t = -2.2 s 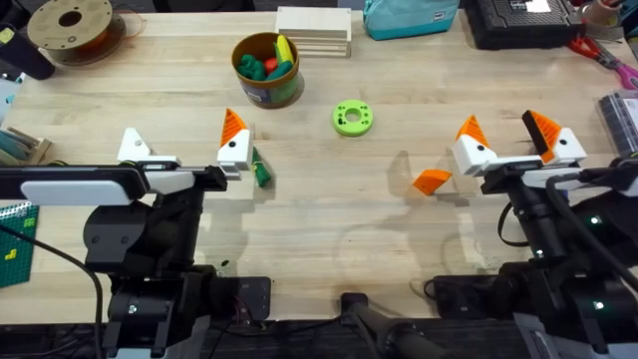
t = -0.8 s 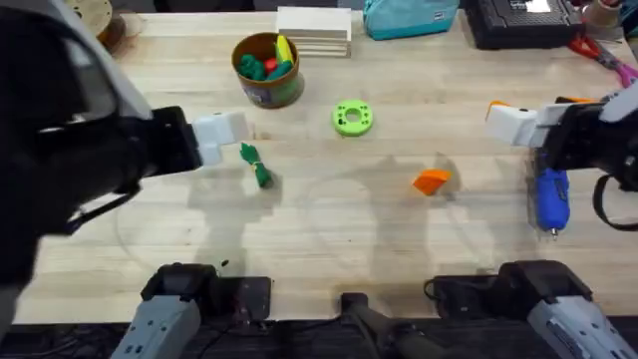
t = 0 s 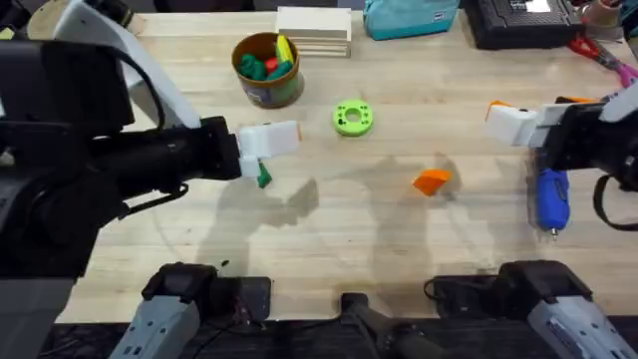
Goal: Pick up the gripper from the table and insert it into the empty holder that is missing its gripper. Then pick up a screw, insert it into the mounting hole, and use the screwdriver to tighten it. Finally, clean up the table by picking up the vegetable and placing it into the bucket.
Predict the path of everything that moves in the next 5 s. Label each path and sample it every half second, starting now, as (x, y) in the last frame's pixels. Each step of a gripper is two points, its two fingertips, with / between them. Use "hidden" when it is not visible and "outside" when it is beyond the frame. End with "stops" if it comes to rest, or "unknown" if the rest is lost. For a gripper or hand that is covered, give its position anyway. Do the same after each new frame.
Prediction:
orange gripper finger: (432, 182) (432, 182) (432, 182) (432, 182) (432, 182) (432, 182) (432, 182) (432, 182) (432, 182) (432, 182) (412, 157)
left gripper: (267, 125)/(300, 132) (271, 121)/(309, 129) (214, 62)/(314, 107) (236, 115)/(326, 165) (257, 131)/(336, 181) stops
right gripper: (490, 106)/(558, 99) (490, 106)/(558, 99) (490, 106)/(558, 99) (490, 106)/(558, 99) (490, 106)/(558, 99) (487, 107)/(554, 100) (472, 123)/(530, 116) (422, 188)/(447, 173) (419, 192)/(434, 172) (424, 187)/(431, 175) (406, 159)/(412, 156)

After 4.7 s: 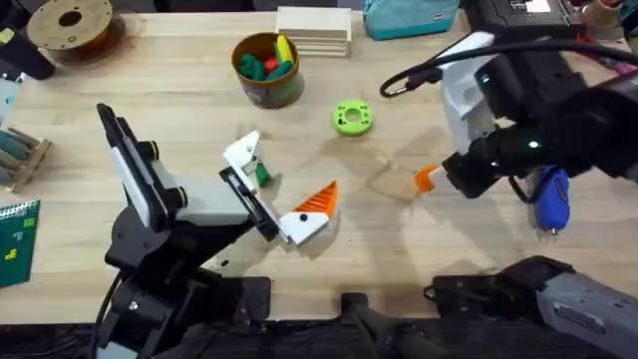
orange gripper finger: (432, 177) (399, 143) (357, 136) (319, 158) (298, 166) (285, 163) (278, 164) (277, 161) (276, 158) (278, 158) (282, 161)
left gripper: (257, 131)/(336, 181) (257, 131)/(336, 181) (262, 134)/(339, 186) (276, 142)/(345, 204) (277, 143)/(345, 206) (273, 141)/(344, 201) (272, 140)/(343, 200) (270, 140)/(341, 197) (268, 139)/(340, 194) (279, 143)/(341, 196) (299, 151)/(344, 203)
right gripper: (424, 183)/(431, 171) (394, 143)/(400, 146) (357, 132)/(362, 145) (321, 153)/(326, 165) (301, 160)/(306, 172) (288, 155)/(292, 168) (277, 158)/(282, 170) (274, 154)/(280, 166) (272, 150)/(278, 162) (274, 132)/(282, 148) (280, 105)/(290, 127)

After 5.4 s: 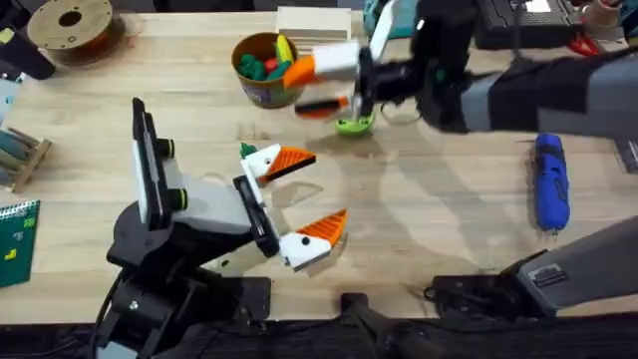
right gripper: (284, 83)/(296, 110) (303, 98)/(316, 112) (321, 113)/(336, 114) (334, 123)/(347, 117) (338, 123)/(343, 119) (338, 122)/(343, 118) (334, 117)/(339, 113) (330, 113)/(335, 109) (308, 130)/(313, 126) (272, 162)/(277, 158) (268, 164)/(273, 160)

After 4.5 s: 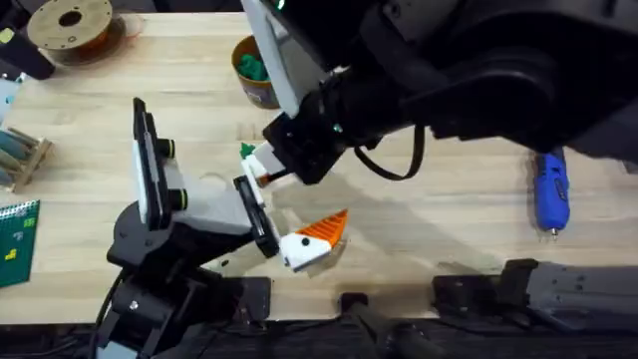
orange gripper finger: (286, 163) (286, 163) (286, 163) (286, 163) (286, 163) (286, 163) (286, 163) (286, 163) (289, 168) (295, 176) (300, 184)
small black screw: hidden hidden hidden hidden hidden hidden hidden (268, 161) (271, 166) (275, 176) (279, 185)
left gripper: (316, 158)/(348, 209) (316, 158)/(348, 209) (316, 158)/(348, 209) (316, 158)/(348, 209) (316, 158)/(348, 209) (316, 158)/(348, 209) (316, 158)/(347, 209) (315, 158)/(347, 210) (318, 162)/(343, 204) (324, 170)/(337, 194) (329, 178)/(331, 183)
right gripper: (272, 162)/(277, 158) (268, 164)/(273, 160) (267, 164)/(272, 160) (267, 163)/(272, 159) (267, 163)/(272, 159) (266, 163)/(271, 159) (261, 172)/(271, 155) (282, 165)/(305, 136) (323, 164)/(354, 132) (366, 176)/(400, 143) (408, 188)/(446, 155)

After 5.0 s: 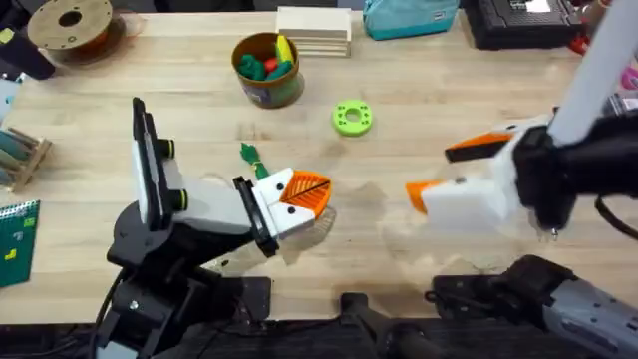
blue electric screwdriver: hidden (551, 185) (551, 185) (551, 185) (550, 184) (555, 169) (568, 118) (526, 69) (407, 62) (323, 65) (302, 75)
right gripper: (408, 188)/(446, 155) (477, 138)/(530, 137) (519, 139)/(575, 152) (520, 159)/(573, 167) (522, 163)/(566, 168) (539, 149)/(574, 156) (558, 95)/(592, 107) (520, 40)/(550, 48) (405, 22)/(431, 18) (315, 30)/(345, 6) (282, 58)/(316, 20)

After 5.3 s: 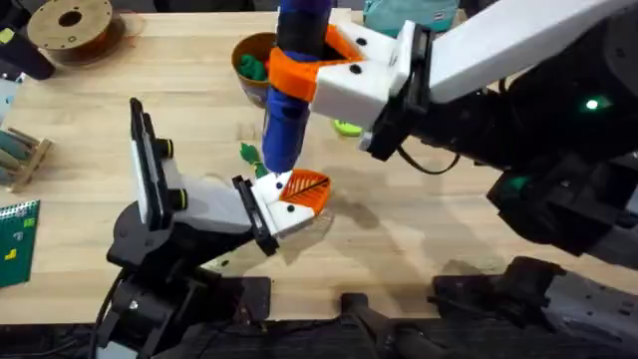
orange gripper finger: (300, 184) (300, 184) (300, 184) (300, 184) (300, 184) (300, 184) (300, 184) (293, 173) (280, 154) hidden hidden
small black screw: (279, 185) (279, 185) (279, 185) (279, 185) (279, 185) (279, 185) (279, 185) (272, 174) (259, 154) hidden hidden
blue electric screwdriver: (294, 78) (294, 78) (291, 73) (288, 69) (296, 67) (349, 80) (402, 93) (427, 98) (435, 98) stops
left gripper: (329, 177)/(331, 182) (329, 177)/(331, 182) (329, 177)/(331, 182) (328, 177)/(330, 182) (328, 177)/(330, 182) (328, 177)/(330, 182) (328, 177)/(330, 182) (321, 165)/(333, 183) (308, 145)/(339, 185) (296, 133)/(329, 171) (285, 128)/(310, 144)
right gripper: (270, 68)/(301, 28) (270, 68)/(301, 28) (267, 64)/(299, 24) (263, 61)/(296, 20) (273, 63)/(305, 22) (336, 86)/(357, 50) (399, 109)/(410, 77) (414, 114)/(426, 88) (397, 107)/(419, 89) (387, 105)/(414, 89) (383, 107)/(412, 90)

